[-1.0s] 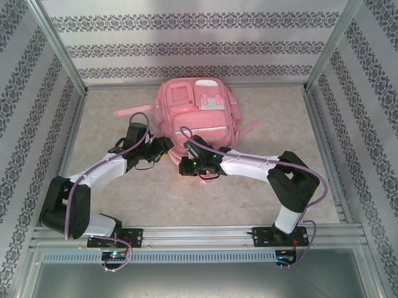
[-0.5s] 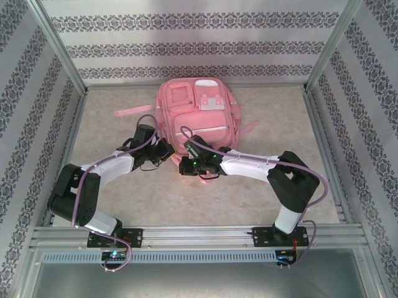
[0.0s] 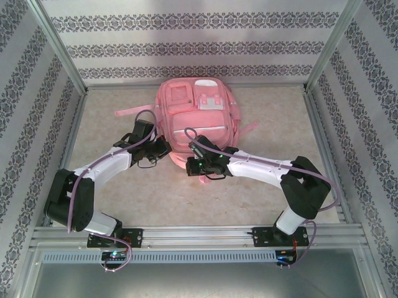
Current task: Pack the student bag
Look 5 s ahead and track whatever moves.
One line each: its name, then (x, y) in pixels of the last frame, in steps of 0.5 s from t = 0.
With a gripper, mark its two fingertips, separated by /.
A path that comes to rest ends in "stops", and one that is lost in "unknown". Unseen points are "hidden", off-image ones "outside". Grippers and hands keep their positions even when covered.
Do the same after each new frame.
pink backpack: (198, 123) (195, 124) (192, 125) (190, 125) (189, 125) (189, 125) (189, 125) (185, 125) stops
robot's left gripper: (170, 150)/(170, 150) (166, 150)/(167, 150) (154, 148)/(161, 142) (155, 165)/(162, 156) (161, 160)/(161, 160) (159, 158)/(160, 157) (159, 157)/(159, 156) (154, 154)/(154, 154) (142, 153)/(151, 144) (155, 169)/(164, 157) (162, 161)/(162, 161)
robot's right gripper: (189, 169)/(190, 169) (207, 169)/(208, 169) (190, 173)/(191, 173) (169, 173)/(170, 173) (171, 173)/(172, 173) (177, 173)/(178, 173) (190, 169)/(191, 169) (202, 166)/(203, 166) (181, 172)/(182, 172) (176, 173)/(177, 173) (179, 173)/(180, 173)

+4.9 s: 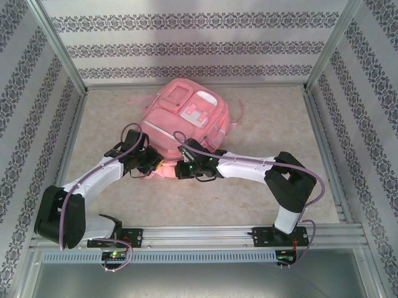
pink backpack: (183, 126) (183, 126) (183, 126) (188, 129) (203, 137) (218, 142) (220, 143) (218, 144) stops
robot's left gripper: (162, 162)/(163, 161) (159, 159)/(159, 159) (159, 159)/(159, 159) (174, 164)/(174, 164) (210, 173)/(211, 173) (214, 185)/(220, 185) (223, 199)/(236, 202) (183, 128)/(203, 134) (112, 138)/(135, 136) (116, 145)/(137, 144) (120, 141)/(141, 141)
robot's right gripper: (177, 173)/(178, 173) (190, 170)/(191, 170) (200, 164)/(201, 164) (208, 158)/(223, 159) (250, 143)/(267, 148) (251, 146)/(270, 152) (260, 141)/(279, 153) (265, 128)/(287, 135) (260, 145)/(282, 145) (261, 144)/(282, 146) (260, 134)/(282, 136)

